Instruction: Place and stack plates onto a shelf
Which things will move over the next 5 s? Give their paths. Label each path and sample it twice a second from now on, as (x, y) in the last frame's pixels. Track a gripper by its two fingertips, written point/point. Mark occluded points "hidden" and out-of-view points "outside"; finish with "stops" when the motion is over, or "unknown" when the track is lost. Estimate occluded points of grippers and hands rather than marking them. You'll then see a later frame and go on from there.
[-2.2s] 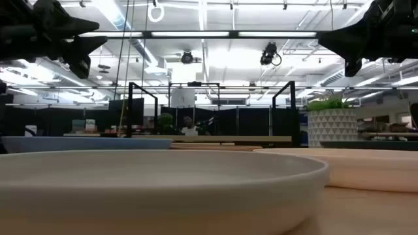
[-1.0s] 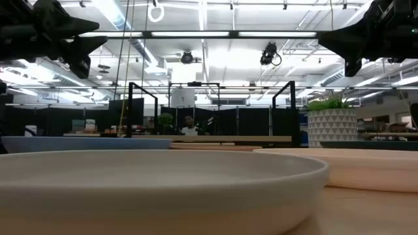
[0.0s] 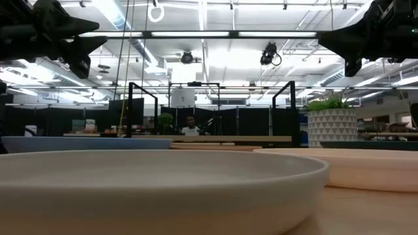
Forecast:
dark green plate: (377, 148) (377, 148) (377, 148) (377, 148) (377, 148) (369, 145) (321, 121) (261, 102) (245, 120) (244, 128) (244, 128)
robot's left gripper: (106, 38)/(98, 27) (104, 22)/(95, 10) (106, 19)/(99, 9) (106, 22)/(100, 12) (107, 23)/(101, 13) (107, 23)/(101, 13) (107, 23)/(101, 14) (108, 25)/(101, 15) (111, 34)/(105, 24) stops
robot's right gripper: (319, 38)/(318, 41) (320, 32)/(318, 35) (314, 58)/(313, 61) (338, 115)/(334, 116) (396, 150)/(382, 146) (405, 155)/(404, 155) (357, 112)/(357, 112) (274, 108)/(274, 108) (259, 122)/(258, 122) (259, 122)/(257, 120) (267, 121)/(257, 119)

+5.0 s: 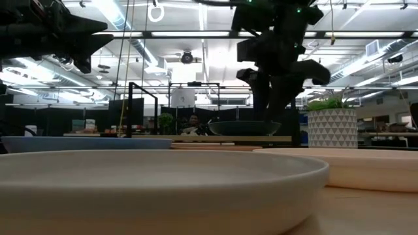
peach plate: (216, 150) (216, 150) (216, 150) (226, 135) (223, 111) (217, 100) (212, 97) (204, 86) (194, 78) (184, 97) (174, 116)
robot's left gripper: (112, 37)/(106, 27) (112, 36)/(106, 27) (111, 35)/(105, 26) (115, 30)/(107, 25) (135, 57)/(127, 63) (168, 65)/(161, 72) (179, 89)/(173, 97) (176, 93)/(173, 97) (173, 69)/(172, 72) (173, 102)/(173, 105) (175, 108)/(175, 114)
robot's right gripper: (267, 121)/(257, 119) (265, 144)/(251, 137) (262, 152)/(256, 148) (265, 143)/(265, 143) (253, 87)/(253, 87) (249, 78)/(249, 78) (242, 71)/(242, 71) (236, 63)/(233, 66) outside/(241, 3) (251, 4)/(248, 9) (247, 16)/(243, 20)

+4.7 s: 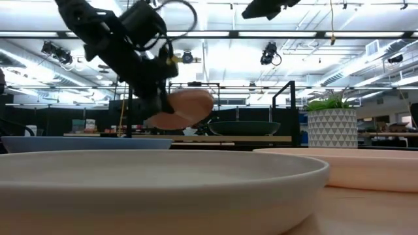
peach plate: (181, 110) (169, 120) (168, 131) stops
blue plate: (87, 147) (87, 147) (87, 147) (87, 147) (87, 147) (87, 147) (87, 147) (87, 147) (87, 147) (118, 115) (164, 107)
robot's left gripper: (173, 109)/(173, 112) (176, 105)/(177, 115) (180, 108)/(180, 116) (182, 115)/(184, 121) (187, 121)/(190, 126) (196, 93)/(199, 98) (168, 77)/(161, 76) (97, 89)/(80, 82) (50, 148)/(14, 154) (51, 119)/(50, 119) (166, 74)/(166, 74)
robot's right gripper: (246, 12)/(243, 16) (249, 20)/(245, 25) (249, 18)/(245, 23) (247, 15)/(243, 20) (247, 14)/(243, 19) (251, 29)/(246, 33) (264, 58)/(258, 63) (270, 73)/(266, 74) (267, 73)/(264, 74) (267, 73)/(263, 73) (291, 42)/(286, 45)

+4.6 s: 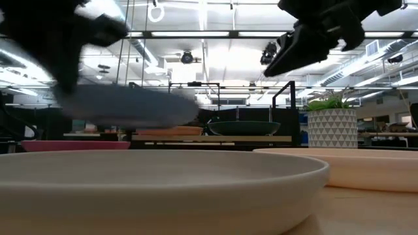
blue plate: (126, 106) (173, 107) (221, 107) (246, 121) (248, 124) stops
magenta plate: (76, 148) (76, 148) (76, 148) (76, 148) (76, 148) (76, 148) (76, 148) (76, 148) (82, 143) (158, 95) (219, 77)
robot's left gripper: (77, 93)/(76, 93) (187, 74)/(187, 74) (224, 97)/(224, 97) (232, 107)/(229, 111) (211, 96)/(206, 97) (132, 136)/(124, 135) (99, 126)/(94, 128) (86, 138)/(80, 144) (71, 149)/(71, 149) (136, 70)/(135, 69) (210, 76)/(210, 76)
robot's right gripper: (270, 74)/(266, 75) (293, 38)/(288, 41) (294, 46)/(290, 48) (293, 42)/(290, 44) (295, 50)/(292, 51) (294, 59)/(290, 60) (285, 54)/(281, 54) (286, 51)/(282, 52) (285, 50)/(281, 51) (285, 50)/(281, 51) (286, 45)/(282, 48)

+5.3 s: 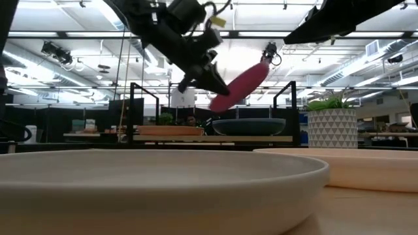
magenta plate: (240, 87) (244, 106) (248, 121) stops
red-orange plate: hidden hidden hidden hidden hidden hidden (26, 123) (116, 92) (203, 94) (230, 93) (244, 99)
robot's left gripper: (230, 92)/(229, 92) (234, 94)/(233, 98) (203, 91)/(200, 92) (99, 109)/(93, 102) outside outside outside (103, 75)/(102, 75) (171, 100)/(171, 100) (199, 100)/(199, 101) (214, 105)/(213, 106)
robot's right gripper: (289, 40)/(285, 42) (290, 37)/(286, 40) (293, 41)/(289, 44) (288, 48)/(283, 47) (265, 39)/(262, 37) (259, 33)/(255, 32) (260, 32)/(255, 32) (270, 33)/(263, 34) (268, 45)/(263, 47) (269, 40)/(264, 43) (268, 36)/(264, 39)

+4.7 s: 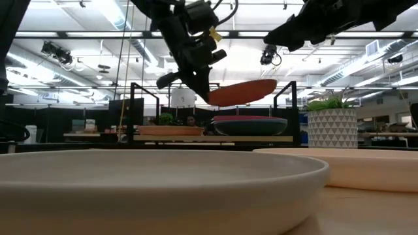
red-orange plate: (242, 93) (246, 104) (249, 115) stops
off-white plate: (144, 195) (144, 195) (144, 195) (144, 195) (144, 195) (146, 175) (174, 100) (176, 97) (170, 116) (170, 122) (170, 128)
robot's left gripper: (209, 100)/(208, 100) (220, 105)/(217, 107) (214, 93)/(207, 95) (122, 90)/(109, 87) (40, 155)/(4, 161) (24, 172)/(21, 173) (109, 84)/(109, 84) (166, 88)/(166, 88) (166, 108)/(166, 108) (170, 105)/(168, 104) (228, 93)/(218, 95)
robot's right gripper: (268, 37)/(264, 40) (268, 37)/(265, 40) (272, 44)/(268, 47) (274, 48)/(270, 50) (271, 45)/(267, 45) (267, 40)/(263, 41) (271, 43)/(266, 45) (276, 50)/(270, 53) (278, 44)/(272, 48) (279, 45)/(274, 49) (294, 66)/(290, 69)

